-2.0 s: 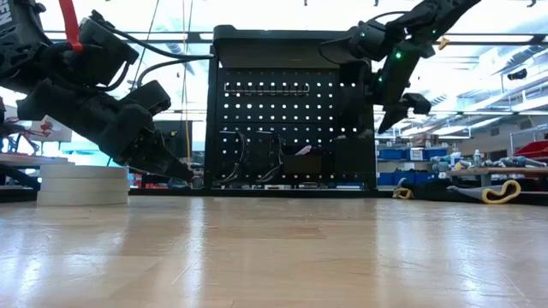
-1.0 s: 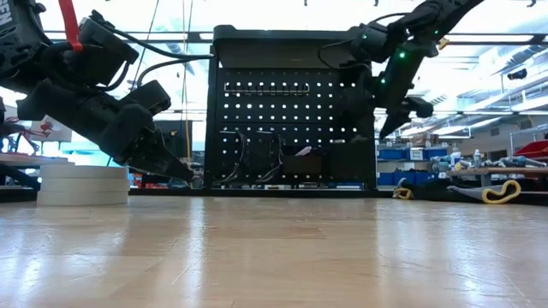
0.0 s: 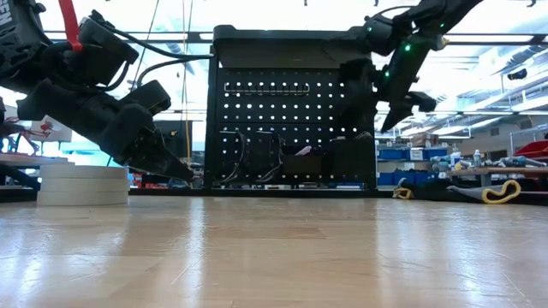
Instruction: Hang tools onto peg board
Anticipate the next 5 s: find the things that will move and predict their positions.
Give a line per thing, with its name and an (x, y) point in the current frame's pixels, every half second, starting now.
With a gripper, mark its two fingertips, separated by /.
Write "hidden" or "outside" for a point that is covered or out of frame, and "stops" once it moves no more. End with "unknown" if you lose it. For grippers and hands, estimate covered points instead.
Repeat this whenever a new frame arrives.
white masking tape roll: (84, 172) (84, 172) (84, 172) (86, 172) (106, 165) (144, 149) (173, 133) (197, 120) (197, 114) (197, 109) (287, 95)
white masking tape roll: (85, 185) (85, 185) (85, 185) (87, 185) (101, 185) (116, 186) stops
white masking tape roll: (82, 198) (82, 198) (82, 198) (84, 198) (98, 199) (114, 199) stops
robot's left gripper: (191, 176)/(191, 176) (188, 159)/(187, 158) (118, 157)/(117, 157) (101, 165)/(104, 165) (110, 181)/(116, 179) (180, 118)/(181, 115) (209, 113)/(211, 113) (211, 118)/(213, 119) (214, 111)/(216, 111) (213, 111)/(215, 111) (186, 60)/(186, 55)
robot's right gripper: (364, 125)/(382, 127) (356, 115)/(373, 117) (342, 92)/(358, 96) (338, 101)/(353, 105) (333, 131)/(348, 131) (280, 90)/(298, 101) (211, 69)/(225, 98) (208, 90)/(223, 115) (208, 88)/(223, 112) (209, 93)/(214, 102) (293, 72)/(297, 81)

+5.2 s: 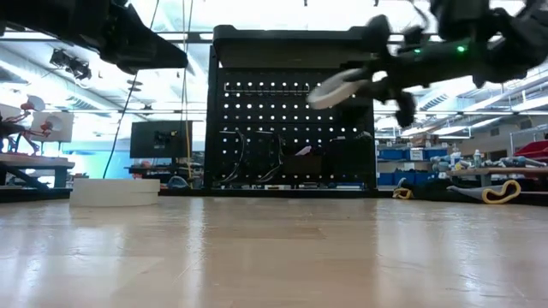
white masking tape roll: (337, 89) (353, 95) (360, 103) (359, 113) (355, 117) stops
white masking tape roll: (116, 186) (116, 186) (116, 186) (116, 186) (116, 186) (116, 186) (116, 186) (116, 186) (128, 168) (157, 124) (182, 86)
robot's left gripper: (186, 63)/(185, 57) (189, 65)/(188, 60) (188, 66)/(188, 62) (188, 66)/(188, 62) (188, 67)/(188, 62) (186, 72)/(186, 69) (176, 91)/(176, 89) (144, 150)/(147, 150) (132, 190)/(134, 192) (145, 179)/(146, 180) (201, 80)/(204, 81)
robot's right gripper: (343, 76)/(346, 83) (363, 78)/(366, 84) (368, 97)/(372, 105) (375, 107)/(382, 116) (370, 93)/(380, 104) (364, 80)/(374, 89) (350, 70)/(360, 78) (335, 49)/(339, 61) (334, 54)/(339, 67) (326, 50)/(330, 61) (258, 65)/(269, 80)

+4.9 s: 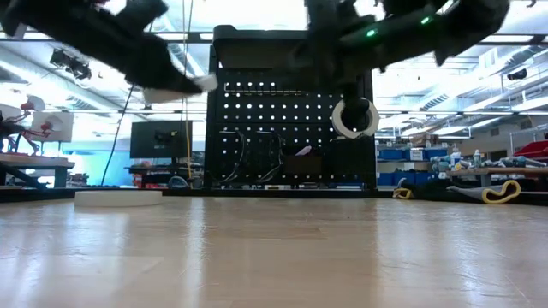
white masking tape roll: (180, 88) (187, 84) (185, 87) (185, 83) (188, 78) (192, 73) (189, 72) (266, 44) (342, 42) (358, 51) (360, 60)
robot's left gripper: (196, 91)/(199, 92) (205, 89)/(207, 91) (202, 87)/(204, 90) (201, 83)/(203, 85) (208, 71)/(210, 72) (209, 72)/(211, 72) (207, 75)/(209, 77) (191, 23)/(193, 18) (188, 23)/(189, 17) (189, 25)/(190, 19) (188, 28)/(189, 23)
robot's right gripper: (273, 63)/(284, 76) (205, 60)/(218, 80) (206, 66)/(217, 86) (201, 67)/(213, 88) (209, 57)/(220, 78) (211, 47)/(220, 68) (207, 52)/(211, 63) (269, 25)/(272, 35) (365, 26)/(368, 34) (366, 43)/(368, 50) (373, 49)/(374, 56)

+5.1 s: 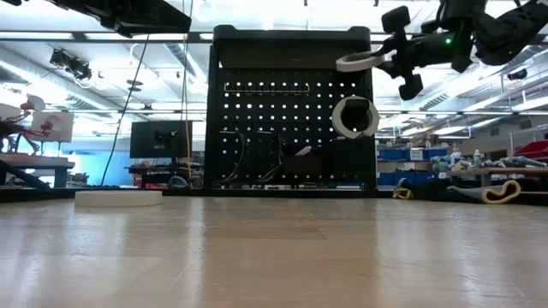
white masking tape roll: (360, 62) (360, 68) (355, 68) (355, 71) stops
white masking tape roll: (118, 199) (118, 199) (118, 199) (118, 199) (118, 199) (118, 199) (120, 199) (146, 175) (189, 112) (203, 75) (202, 75)
robot's left gripper: (188, 28)/(189, 23) (188, 29)/(190, 23) (181, 40)/(185, 34) (169, 66)/(174, 63) (147, 108)/(154, 106) (111, 174)/(124, 171) (104, 200)/(116, 200) (118, 200)/(123, 201) (191, 99)/(196, 100) (195, 69)/(200, 68) (194, 67)/(200, 68)
robot's right gripper: (373, 54)/(375, 61) (372, 66)/(377, 77) (367, 52)/(376, 67) (366, 70)/(378, 81) (358, 53)/(372, 62) (347, 27)/(357, 41) (346, 19)/(355, 36) (336, 0)/(340, 21) (285, 72)/(294, 95) (217, 42)/(229, 70) (214, 59)/(222, 79)

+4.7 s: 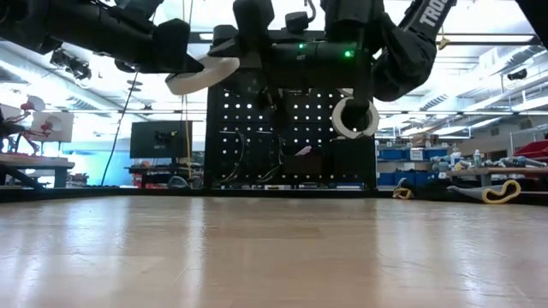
white masking tape roll: (202, 75) (201, 74) (244, 66) (312, 56) (346, 53) (354, 57) (356, 61) (356, 66) (355, 72) stops
robot's left gripper: (195, 68)/(200, 68) (193, 68)/(199, 68) (182, 49)/(191, 46) (176, 50)/(185, 47) (177, 51)/(186, 48) (177, 52)/(186, 49) (177, 54)/(186, 50) (177, 54)/(186, 51) (177, 54)/(186, 51) (175, 56)/(184, 53) (174, 63)/(182, 61)
robot's right gripper: (211, 47)/(223, 76) (216, 63)/(220, 73) (234, 61)/(237, 70) (331, 45)/(332, 54) (356, 47)/(357, 55) (363, 50)/(363, 57) (364, 60)/(365, 69) (365, 65)/(368, 76) (364, 74)/(371, 88) (358, 65)/(368, 80) (361, 81)/(377, 90)

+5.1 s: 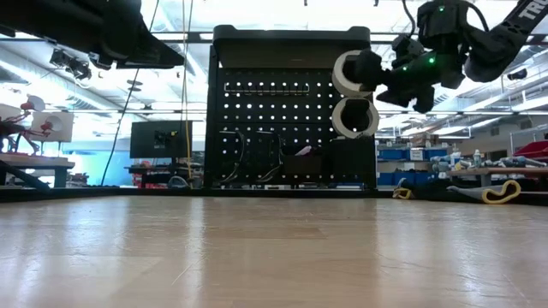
robot's left gripper: (174, 63)/(182, 61) (175, 50)/(182, 42) (171, 43)/(178, 37) (153, 55)/(152, 38) (6, 166)/outside outside outside outside outside outside outside
robot's right gripper: (360, 84)/(377, 93) (351, 76)/(367, 85) (328, 71)/(342, 81) (221, 65)/(244, 78) (193, 98)/(221, 104) (194, 99)/(221, 105) (189, 71)/(218, 84) (194, 86)/(221, 97) (195, 89)/(221, 100) (196, 90)/(222, 101) (196, 70)/(221, 84)

